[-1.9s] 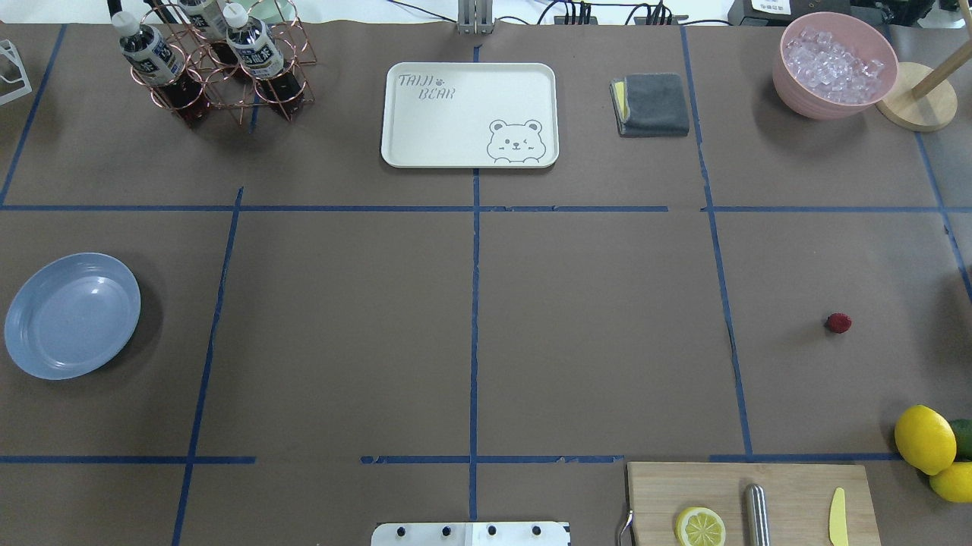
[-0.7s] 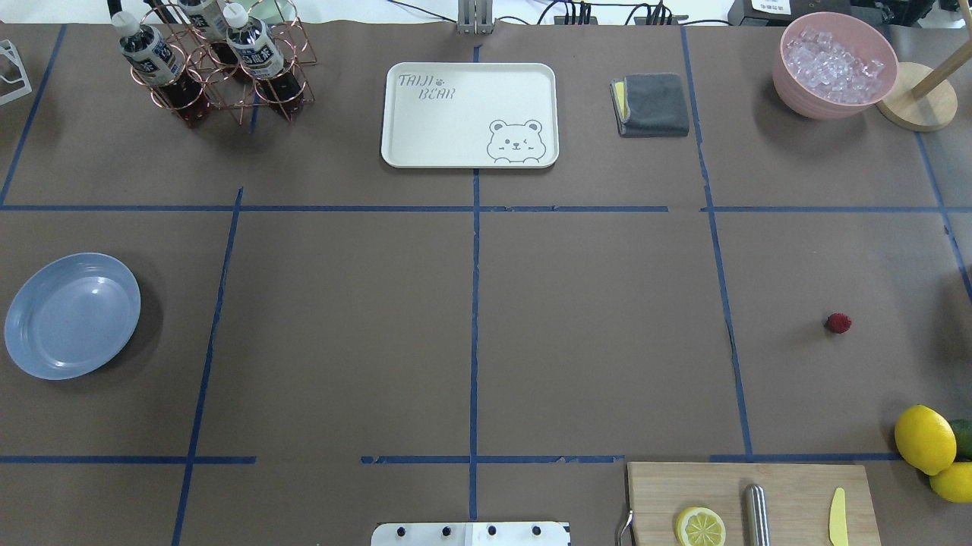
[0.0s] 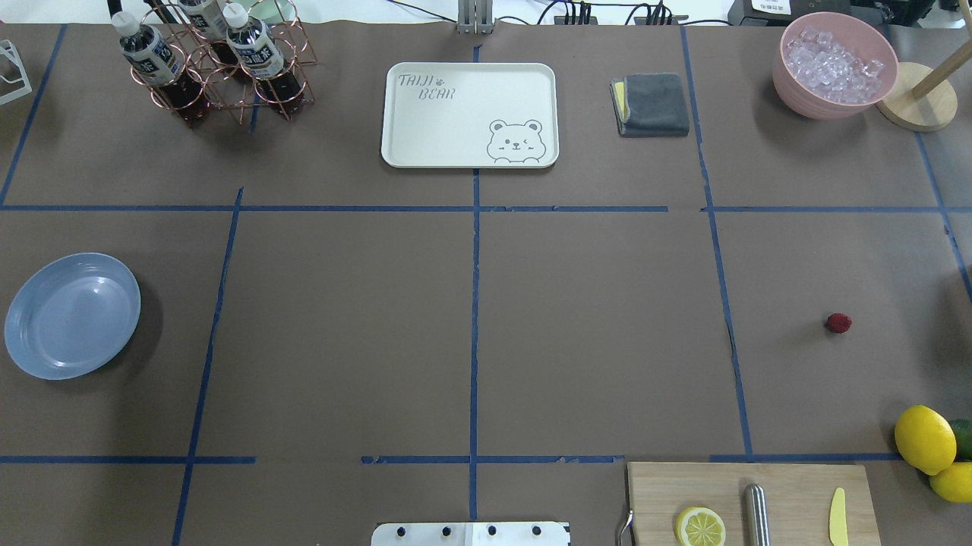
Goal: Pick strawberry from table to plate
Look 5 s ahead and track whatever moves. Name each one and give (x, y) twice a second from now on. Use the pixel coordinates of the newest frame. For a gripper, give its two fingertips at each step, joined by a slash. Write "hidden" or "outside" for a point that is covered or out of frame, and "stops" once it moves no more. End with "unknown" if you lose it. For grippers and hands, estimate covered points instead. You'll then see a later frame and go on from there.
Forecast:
blue plate: (73, 315) (73, 315) (73, 315) (73, 315) (73, 315) (73, 315) (113, 310) (234, 279) (395, 289) (471, 327) (477, 331)
robot's left gripper: outside outside outside/(17, 287) (6, 292)/(34, 300) (23, 303)/(50, 312) (34, 309)/(55, 317) (68, 300)/(70, 301) (168, 247)/(170, 247) (351, 277)/(354, 277) (420, 320)/(423, 320) (423, 320)/(426, 320)

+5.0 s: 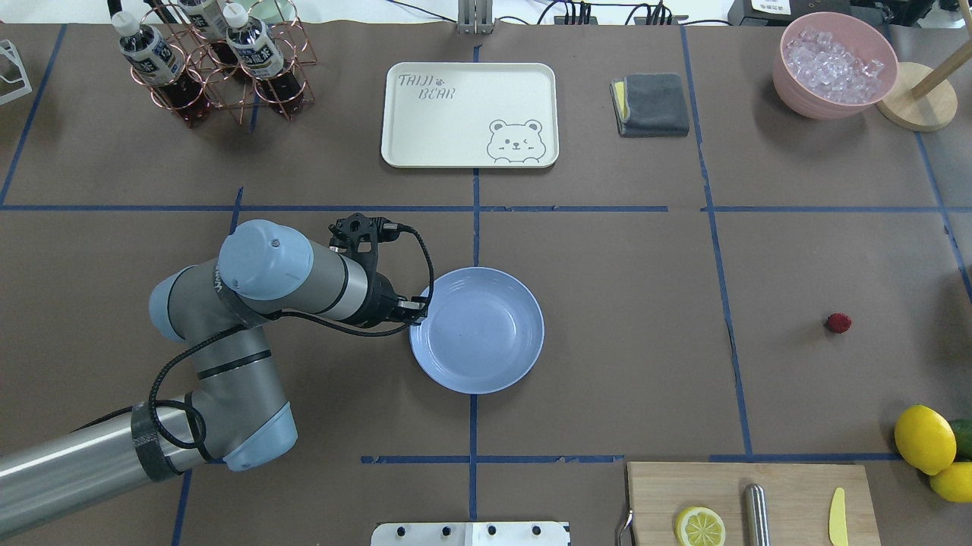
robot's left gripper: (423, 320)/(426, 320) (420, 319)/(423, 319) (402, 309)/(430, 310) (275, 210)/(321, 226) (8, 112)/(63, 136) outside outside stops
robot's right gripper: outside outside outside outside outside (965, 207)/outside (884, 231)/(937, 221) (826, 289)/(880, 280) (812, 318)/(863, 308) (812, 321)/(858, 311) (813, 324)/(852, 315)

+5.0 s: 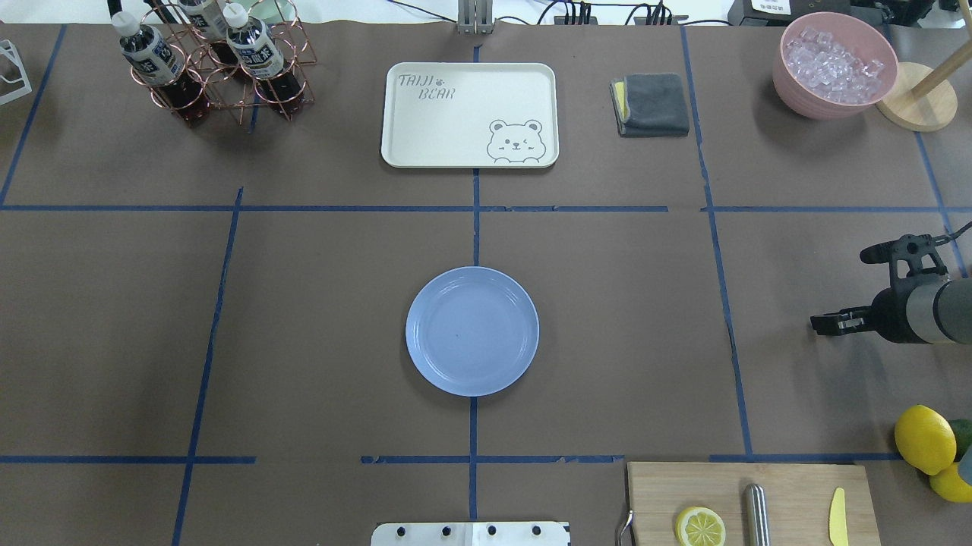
red strawberry: hidden hidden hidden (674, 291) hidden hidden hidden hidden hidden (472, 331) (472, 331)
robot's right gripper: (813, 324)/(852, 315) (818, 321)/(837, 317) (776, 305)/(795, 302) (639, 290)/(660, 290) (487, 304)/(509, 307) (462, 318)/(482, 320) (462, 328)/(483, 330) (463, 329)/(483, 331) (448, 324)/(496, 328) (461, 281)/(522, 286) (635, 184)/(699, 175)

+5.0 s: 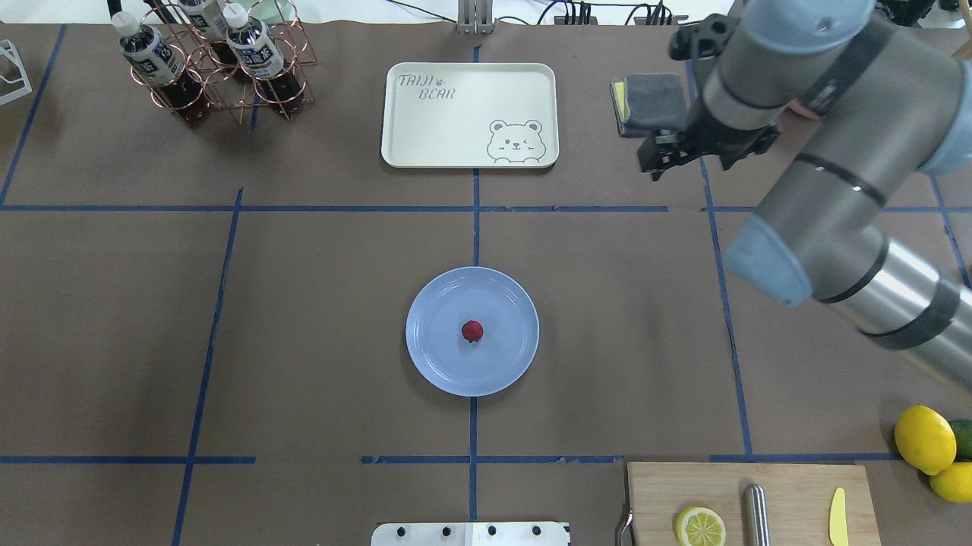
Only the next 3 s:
robot's right gripper: (653, 179)/(717, 169) (890, 171)/(952, 148) outside outside stops

